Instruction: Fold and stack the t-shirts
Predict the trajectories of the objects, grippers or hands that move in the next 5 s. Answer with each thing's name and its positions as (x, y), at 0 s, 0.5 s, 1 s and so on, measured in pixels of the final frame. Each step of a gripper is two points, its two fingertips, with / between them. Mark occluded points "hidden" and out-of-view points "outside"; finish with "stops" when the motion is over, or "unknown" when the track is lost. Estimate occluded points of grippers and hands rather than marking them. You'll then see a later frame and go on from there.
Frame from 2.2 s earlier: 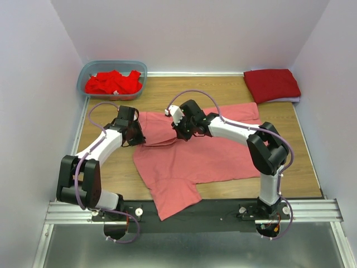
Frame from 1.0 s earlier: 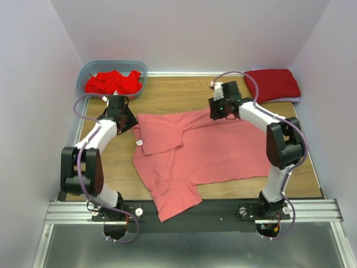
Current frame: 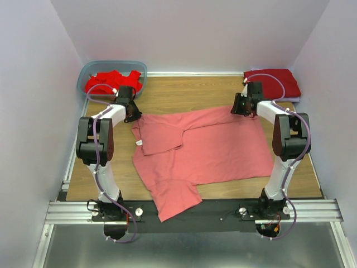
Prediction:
pink t-shirt: (198, 152) (197, 152) (190, 151) (188, 150) (185, 148) (185, 146) stops
robot's left gripper: (137, 118)/(138, 117) (130, 120)/(130, 120) (123, 120)/(123, 120) (120, 120)/(120, 120) (122, 112)/(122, 112) (122, 112)/(122, 112) (121, 112)/(121, 112) (119, 109)/(123, 107) (110, 108)/(119, 104) (127, 128)/(135, 125) (140, 117)/(144, 115)
robot's right gripper: (232, 112)/(237, 113) (235, 114)/(240, 115) (237, 110)/(242, 112) (240, 111)/(241, 111) (244, 113)/(245, 114) (240, 99)/(241, 99) (237, 101)/(238, 102) (240, 95)/(242, 96) (240, 92)/(247, 95) (223, 118)/(232, 119) (221, 106)/(229, 107)

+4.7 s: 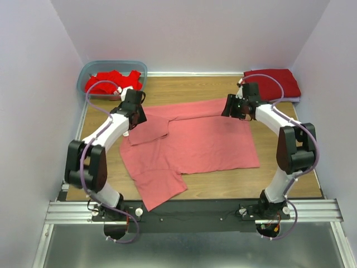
pink t-shirt: (185, 145) (185, 144) (185, 141) (184, 136) stops
robot's left gripper: (134, 121)/(141, 119) (141, 116)/(146, 115) (143, 111)/(146, 110) (140, 111)/(146, 109) (129, 127)/(137, 124) (128, 156)/(135, 153) (128, 163)/(133, 160) (132, 162)/(132, 162) (133, 161)/(133, 161) (133, 158)/(133, 158) (134, 155)/(134, 155)
robot's right gripper: (222, 114)/(231, 116) (220, 108)/(227, 109) (220, 104)/(226, 105) (223, 103)/(231, 104) (224, 117)/(232, 118) (224, 126)/(233, 127) (226, 125)/(235, 126) (227, 123)/(236, 124) (229, 130)/(238, 132) (251, 147)/(261, 152) (252, 154)/(260, 158)

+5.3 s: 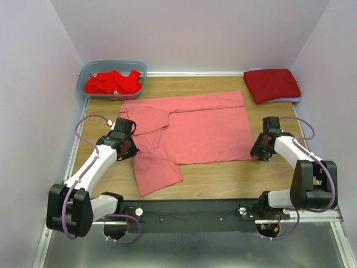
pink t-shirt: (184, 136) (184, 136) (184, 135) (182, 128) (183, 123) (183, 119) stops
robot's left gripper: (135, 154)/(135, 154) (135, 154)/(135, 154) (133, 152)/(133, 152) (127, 144)/(127, 144) (128, 131)/(128, 131) (128, 124)/(128, 124) (128, 123)/(128, 123) (127, 125)/(127, 125) (122, 130)/(128, 128) (131, 135)/(141, 131) (143, 153)/(151, 151)
robot's right gripper: (253, 156)/(259, 159) (254, 157)/(254, 157) (256, 147)/(256, 147) (253, 131)/(253, 131) (251, 122)/(251, 122) (252, 123)/(252, 123) (250, 122)/(250, 122) (249, 121)/(249, 121) (244, 118)/(249, 120) (225, 111)/(237, 114) (219, 127)/(234, 129)

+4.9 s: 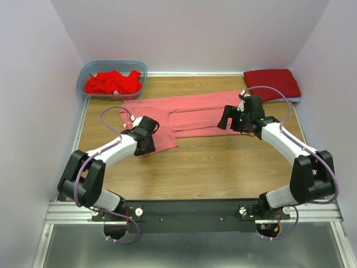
pink t-shirt: (183, 118) (183, 118) (184, 117) (186, 116) (186, 116) (186, 116) (186, 116) (187, 119) (192, 129) (194, 133) (194, 133)
robot's left gripper: (142, 152)/(150, 150) (147, 150)/(150, 150) (148, 139)/(148, 139) (143, 102)/(143, 102) (142, 100)/(149, 99) (132, 106)/(140, 103) (121, 125)/(124, 123) (125, 134)/(126, 133) (128, 149)/(130, 147) (122, 138)/(129, 133) (127, 123)/(135, 119)
robot's right gripper: (218, 126)/(234, 128) (219, 131)/(235, 133) (220, 131)/(235, 132) (220, 131)/(235, 132) (220, 133)/(235, 134) (239, 126)/(251, 132) (240, 122)/(244, 126) (246, 128)/(248, 132) (266, 141)/(267, 147) (242, 120)/(247, 124) (178, 123)/(184, 121)

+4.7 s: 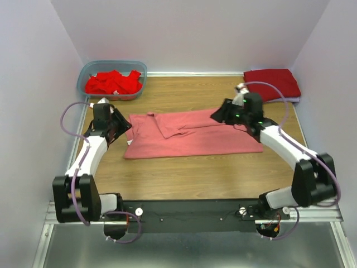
robot's left gripper: (125, 129)/(131, 124) (126, 123)/(135, 117) (124, 123)/(137, 116) (124, 123)/(137, 117) (125, 124)/(137, 118) (125, 125)/(138, 118) (134, 117)/(145, 112) (141, 115)/(149, 111) (144, 114)/(150, 110) (146, 114)/(151, 112) (147, 114)/(151, 112)
robot's right gripper: (211, 116)/(218, 117) (168, 124)/(174, 121) (164, 122)/(168, 119) (162, 132)/(165, 130) (163, 136)/(166, 133) (164, 138)/(166, 136) (166, 136)/(166, 136) stops

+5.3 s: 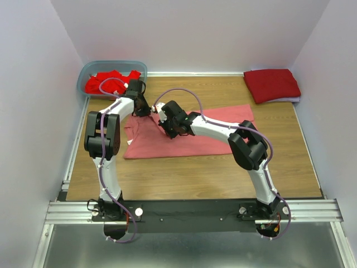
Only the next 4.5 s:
pink t-shirt: (194, 133) (194, 133) (194, 133) (194, 133) (194, 133) (194, 133) (194, 133) (194, 132) (200, 144) (205, 153)
robot's left gripper: (148, 114)/(149, 113) (145, 112)/(145, 112) (143, 115)/(143, 115) (143, 120)/(143, 120) (141, 129)/(141, 129) (139, 128)/(140, 127) (133, 129)/(139, 127) (135, 144)/(140, 142) (140, 123)/(145, 121) (156, 105)/(164, 104)
robot's right gripper: (167, 135)/(167, 135) (169, 134)/(169, 134) (172, 134)/(172, 134) (175, 138)/(175, 138) (174, 138)/(174, 138) (172, 142)/(174, 140) (189, 134)/(192, 132) (217, 146)/(227, 144) (200, 164)/(211, 162) (187, 170)/(198, 166)

